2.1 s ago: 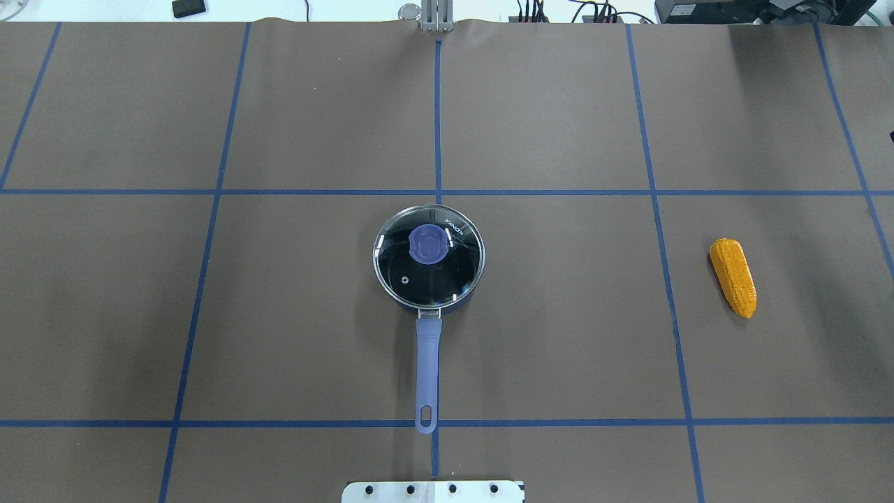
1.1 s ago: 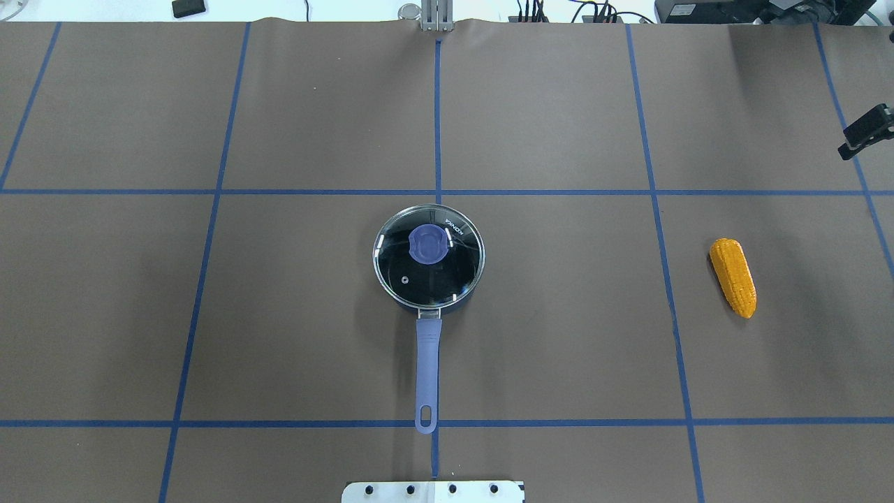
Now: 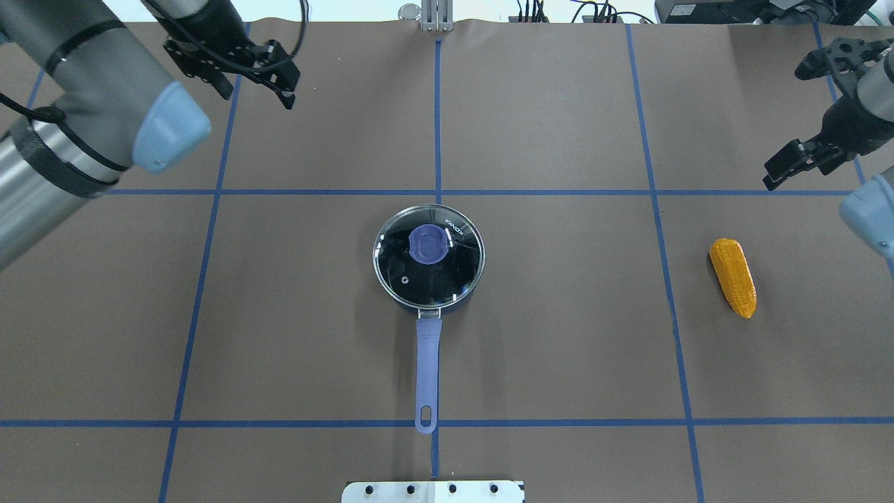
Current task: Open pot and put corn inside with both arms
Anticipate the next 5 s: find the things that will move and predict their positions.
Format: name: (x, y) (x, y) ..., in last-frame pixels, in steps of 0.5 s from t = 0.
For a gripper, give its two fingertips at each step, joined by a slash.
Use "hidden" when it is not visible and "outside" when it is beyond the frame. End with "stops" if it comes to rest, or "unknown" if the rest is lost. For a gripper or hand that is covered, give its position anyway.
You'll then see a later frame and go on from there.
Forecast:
robot's left gripper: (229, 94)/(285, 103) (321, 135)/(380, 143) (358, 181)/(418, 189) (377, 219)/(437, 229) (383, 230)/(443, 239) (393, 238)/(452, 246) stops
robot's right gripper: (769, 185)/(820, 170) (738, 206)/(791, 194) (724, 235)/(773, 223) (713, 247)/(760, 236) (716, 267)/(762, 255) (715, 277)/(758, 265) (716, 283)/(755, 272) (722, 284)/(743, 277) (723, 284)/(742, 277) (720, 283)/(739, 276) (722, 264)/(742, 258)

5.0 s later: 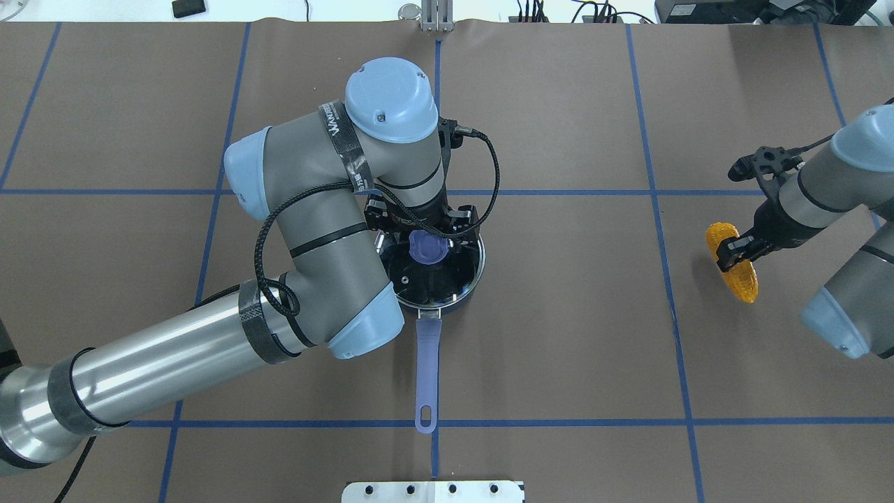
glass lid with blue knob: (429, 256) (429, 256) (430, 254) (409, 226) (336, 183) (230, 159) (181, 172) (165, 187) (160, 196) (161, 202) (168, 208)
yellow corn cob: (732, 261) (724, 235) (709, 222) (663, 201) (590, 209) (493, 245) (446, 265) (434, 270) (431, 268) (419, 268) (413, 268)
robot's left gripper: (400, 236)/(455, 244) (405, 246)/(451, 253) (411, 250)/(448, 256) (399, 219)/(436, 223) (317, 174)/(353, 178) (209, 150)/(242, 159) (155, 161)/(185, 173) (140, 179)/(167, 191) (136, 188)/(163, 200) (137, 193)/(163, 204) (145, 199)/(169, 210)
robot's right gripper: (722, 264)/(742, 258) (711, 238)/(731, 233) (699, 228)/(719, 222) (657, 203)/(678, 197) (581, 213)/(603, 208) (485, 248)/(509, 243) (431, 269)/(457, 263) (423, 278)/(450, 271) (409, 276)/(467, 261) (414, 277)/(471, 262) (419, 278)/(476, 263)

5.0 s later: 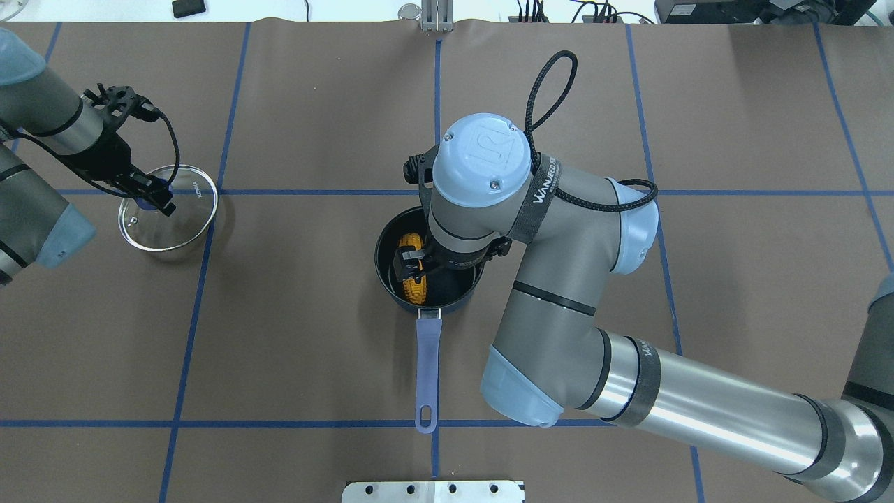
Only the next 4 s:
glass lid with blue knob: (168, 208) (158, 216) (152, 226) stops
robot's left gripper: (145, 199)/(169, 210) (136, 206)/(161, 217) (125, 214)/(151, 226) (118, 207)/(155, 225) (78, 171)/(119, 187) outside/(15, 148) outside outside outside
robot's right gripper: (419, 278)/(476, 263) (422, 278)/(478, 264) (422, 279)/(478, 264) (426, 274)/(483, 260) (511, 201)/(564, 187) (623, 146)/(677, 135) (726, 107)/(784, 99) (859, 117)/outside outside

